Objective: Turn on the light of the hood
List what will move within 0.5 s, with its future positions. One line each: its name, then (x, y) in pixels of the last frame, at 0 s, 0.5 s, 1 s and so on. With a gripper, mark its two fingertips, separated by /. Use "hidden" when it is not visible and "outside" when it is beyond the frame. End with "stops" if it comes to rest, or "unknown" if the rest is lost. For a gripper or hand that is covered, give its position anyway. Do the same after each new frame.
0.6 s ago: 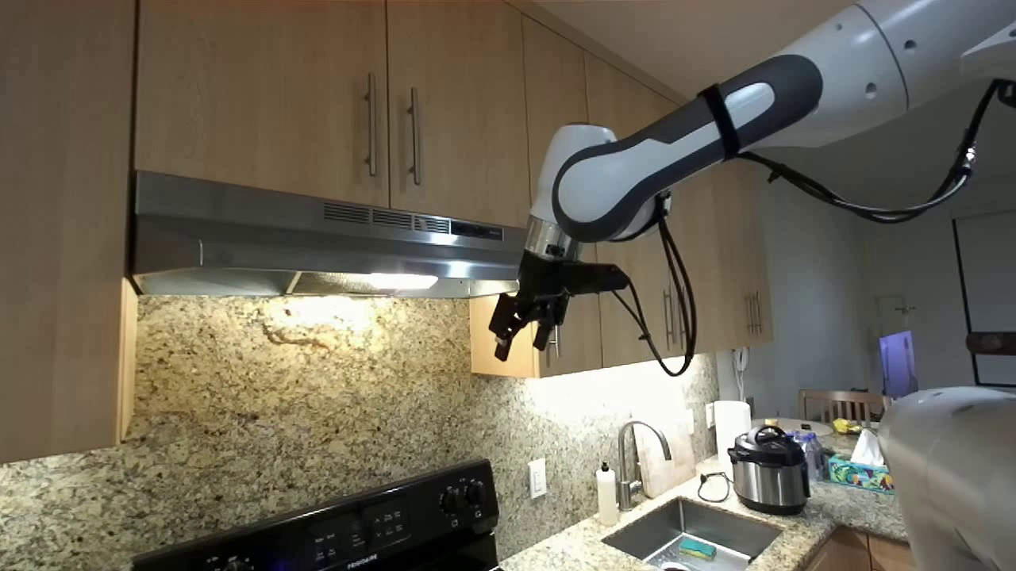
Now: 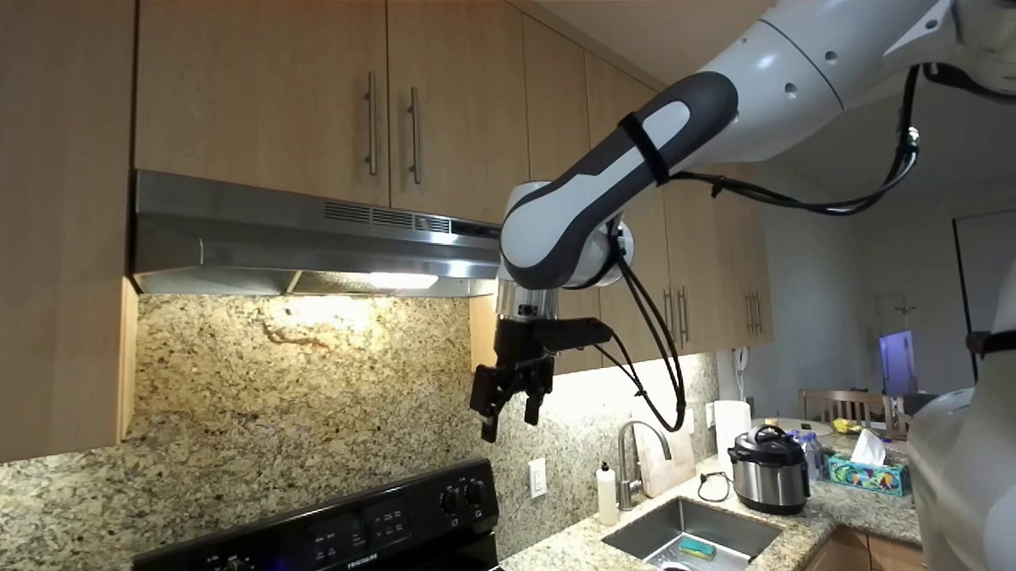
gripper: (529, 422)/(490, 438) (541, 436)/(501, 456)

